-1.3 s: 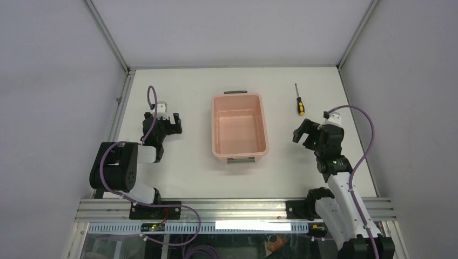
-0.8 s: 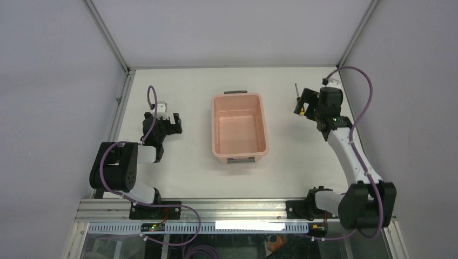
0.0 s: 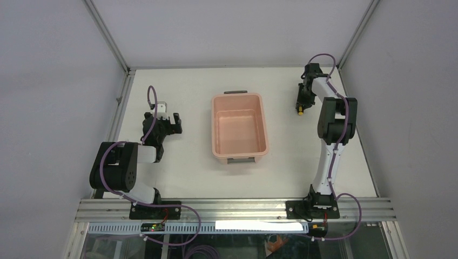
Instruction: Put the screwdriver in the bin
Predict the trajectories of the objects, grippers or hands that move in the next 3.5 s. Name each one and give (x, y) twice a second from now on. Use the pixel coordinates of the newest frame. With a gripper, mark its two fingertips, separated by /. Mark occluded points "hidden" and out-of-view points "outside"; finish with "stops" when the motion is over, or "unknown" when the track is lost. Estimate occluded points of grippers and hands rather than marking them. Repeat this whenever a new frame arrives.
black and yellow screwdriver: (300, 100) (301, 87) (265, 87) (243, 119) (236, 136) stops
right gripper: (297, 108)/(304, 109) (298, 98)/(306, 99) (264, 102)/(272, 101) (242, 131)/(250, 130) (232, 144)/(244, 142) (240, 127)/(254, 125) (275, 108)/(288, 110) (301, 108)/(313, 112)

